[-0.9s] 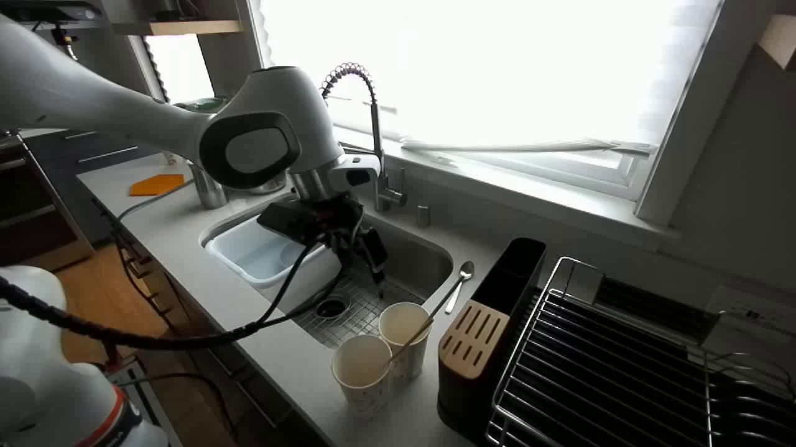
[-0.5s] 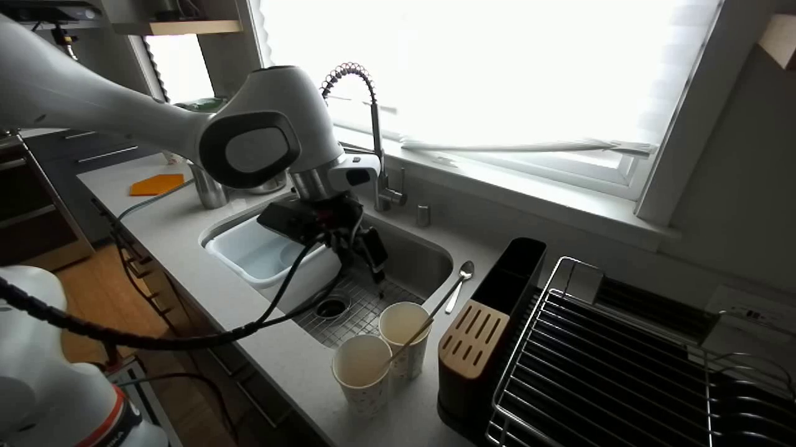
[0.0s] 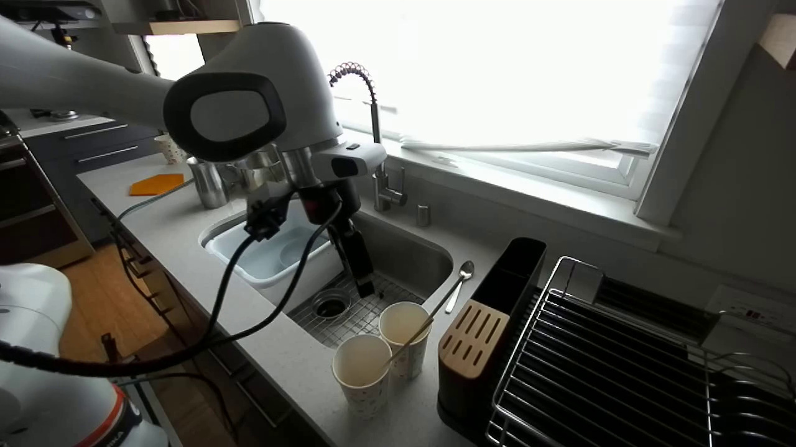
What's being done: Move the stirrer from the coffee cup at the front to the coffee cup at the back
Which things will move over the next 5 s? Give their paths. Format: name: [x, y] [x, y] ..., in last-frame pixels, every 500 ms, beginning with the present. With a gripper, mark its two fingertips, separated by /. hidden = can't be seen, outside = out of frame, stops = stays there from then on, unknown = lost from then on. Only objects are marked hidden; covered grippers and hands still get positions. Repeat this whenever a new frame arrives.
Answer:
patterned paper coffee cup: [363, 375] [363, 375] [363, 375] [363, 375] [363, 375] [359, 388] [348, 396] stops
gripper: [368, 295]/[352, 271] [364, 334]/[363, 295] [380, 351]/[382, 307] [398, 354]/[397, 310] [411, 351]/[408, 323] [415, 343]/[414, 338] [416, 353]/[412, 325] [416, 352]/[409, 310] [418, 333]/[415, 316] [418, 322]/[416, 313] [417, 311]/[417, 309]

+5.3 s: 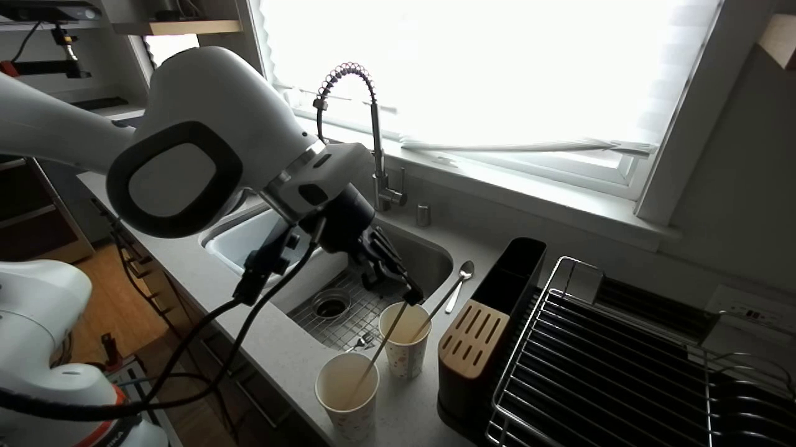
thin metal stirrer: [378, 350] [382, 329] [397, 294] [413, 258] [424, 272] [425, 293] [425, 311] [429, 322] stops
gripper: [417, 301]/[417, 299] [418, 266]/[417, 265] [427, 213]/[426, 212] [434, 180]/[433, 179] [445, 207]/[444, 206] [453, 234]/[452, 233] [453, 248]/[452, 247] [456, 260]/[450, 248] [451, 257]/[436, 230] [406, 254]/[394, 225] [376, 259]/[369, 227]

